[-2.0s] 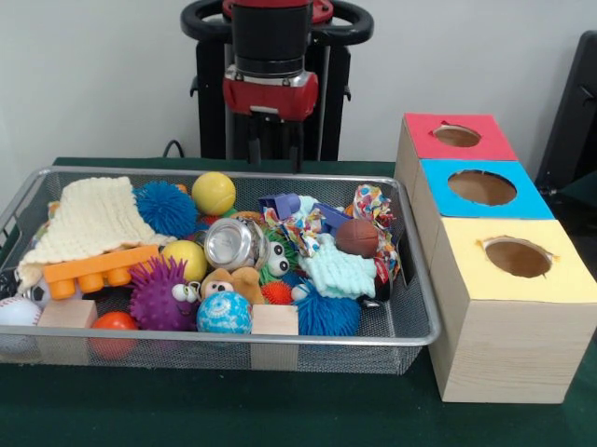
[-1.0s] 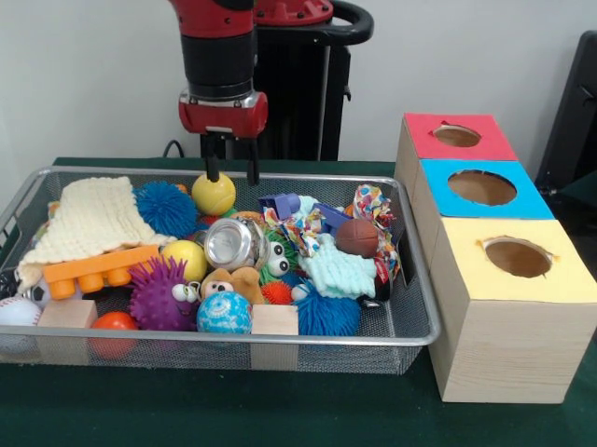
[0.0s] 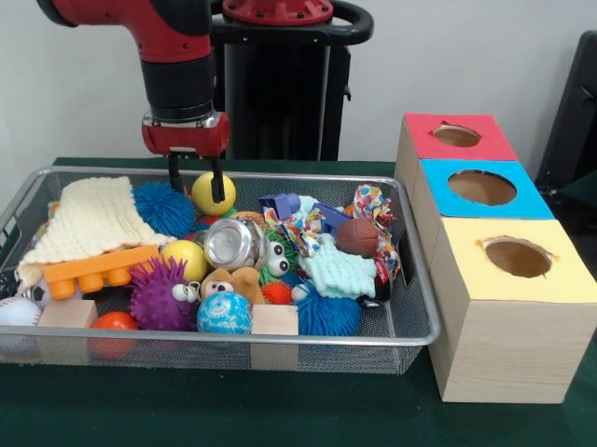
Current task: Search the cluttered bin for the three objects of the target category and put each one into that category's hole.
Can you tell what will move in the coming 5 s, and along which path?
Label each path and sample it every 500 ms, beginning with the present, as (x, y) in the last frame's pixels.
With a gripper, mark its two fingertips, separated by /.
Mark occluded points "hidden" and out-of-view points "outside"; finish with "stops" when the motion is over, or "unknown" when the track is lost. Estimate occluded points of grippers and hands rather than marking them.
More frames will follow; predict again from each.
cream knitted cloth: (91, 226) (91, 226) (91, 226) (91, 226) (91, 226) (91, 227) (89, 229) (86, 233) (89, 233) (95, 231) (110, 229)
gripper: (212, 198)/(183, 198) (216, 194)/(187, 194) (213, 188)/(183, 189) (191, 183)/(159, 183) (168, 191)/(135, 191) (150, 226)/(118, 226) (136, 239)/(106, 239) (130, 250)/(109, 251) (125, 252)/(125, 252) (139, 252)/(139, 252) (162, 247)/(162, 247)

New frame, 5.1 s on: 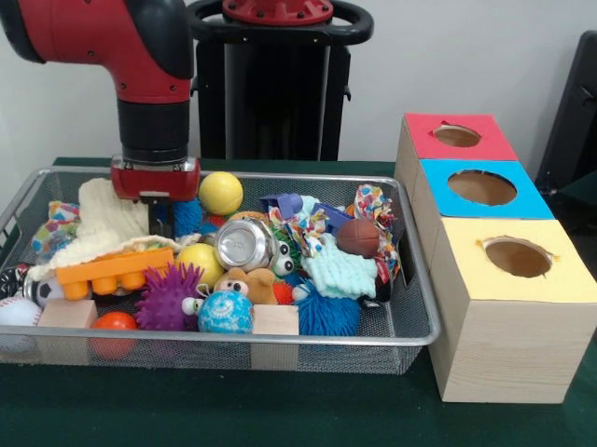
cream knitted cloth: (114, 228) (142, 218) (172, 210) (183, 205) (214, 194) (239, 189) (251, 184) (259, 180) (264, 175) (280, 159) (285, 150)
blue spiky ball: (176, 211) (191, 207) hidden hidden hidden hidden hidden (199, 206) stops
yellow tennis ball: (221, 194) (228, 194) (232, 194) (239, 191) hidden hidden hidden hidden hidden (256, 193) (256, 193)
gripper: (162, 247)/(162, 247) (195, 234)/(195, 234) (226, 222)/(226, 222) (241, 214)/(241, 214) (281, 198)/(281, 198) (311, 170)/(311, 170) (320, 152)/(320, 152) (319, 141)/(319, 141) (324, 125)/(324, 125) (342, 93)/(342, 93) (345, 82)/(345, 82)

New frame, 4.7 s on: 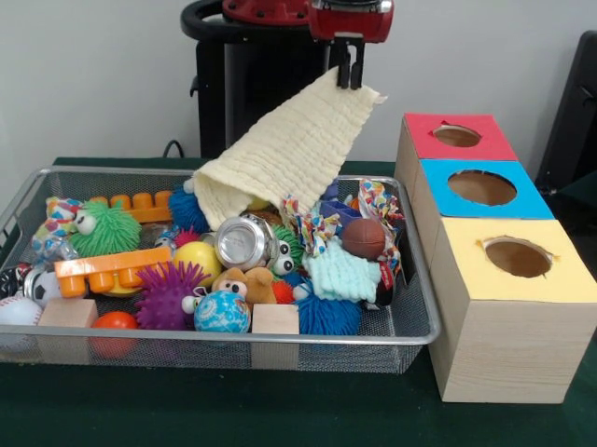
cream knitted cloth: (285, 153) (285, 149) (298, 130) (309, 116) (313, 118) (306, 144) (301, 161) (306, 170) (300, 177) stops
gripper: (345, 87)/(345, 87) (342, 79)/(342, 79) (345, 51)/(345, 51) (344, 24)/(344, 24) (343, 21)/(343, 21) (338, 59)/(338, 59) (337, 110)/(337, 110) (353, 140)/(353, 140) (365, 150)/(360, 149) (374, 151)/(343, 148) (364, 149)/(332, 145)

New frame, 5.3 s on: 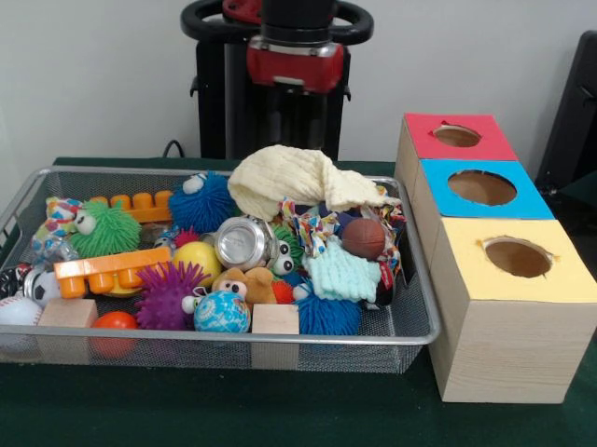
long orange toy brick: (112, 270) (112, 270) (112, 270) (112, 270) (103, 273) (94, 276) (91, 277) (89, 277) stops
gripper: (315, 144)/(283, 139) (215, 151)/(186, 146) (159, 198)/(131, 193) (145, 238)/(116, 235) (130, 254)/(100, 252) (116, 257)/(85, 256) (94, 266)/(63, 266) (94, 267)/(62, 267) (85, 261)/(52, 261) (53, 236)/(19, 235) (18, 221)/outside

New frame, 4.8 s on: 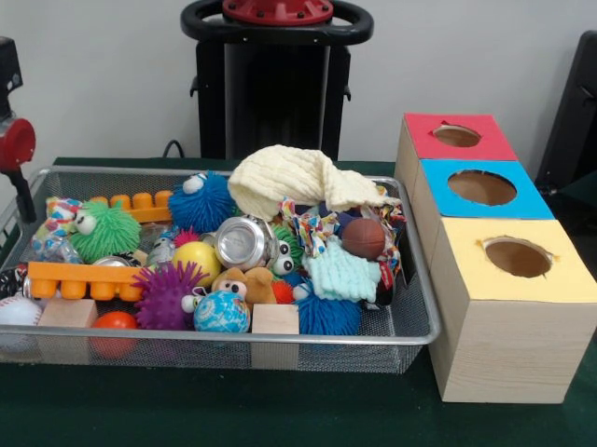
gripper: (21, 223)/outside (39, 217)/(6, 215) (85, 211)/(53, 212) (112, 224)/(81, 225) (130, 232)/(99, 234) (119, 228)/(88, 230) (101, 225)/(69, 226) (102, 234)/(70, 235) (100, 242)/(68, 243) (94, 241)/(61, 242) (82, 236)/(48, 236)

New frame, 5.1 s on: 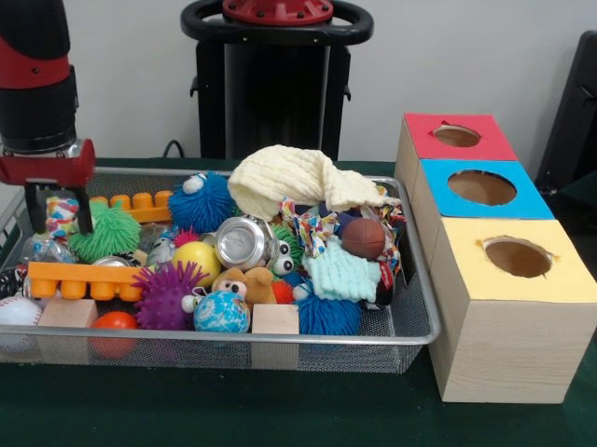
gripper: (80, 235)/(45, 235) (70, 237)/(35, 236) (78, 251)/(44, 251) (71, 269)/(37, 269) (70, 271)/(37, 271) (74, 270)/(40, 270) (85, 270)/(52, 272) (75, 277)/(59, 279) (69, 281)/(69, 281) (63, 271)/(63, 271) (49, 246)/(49, 246)

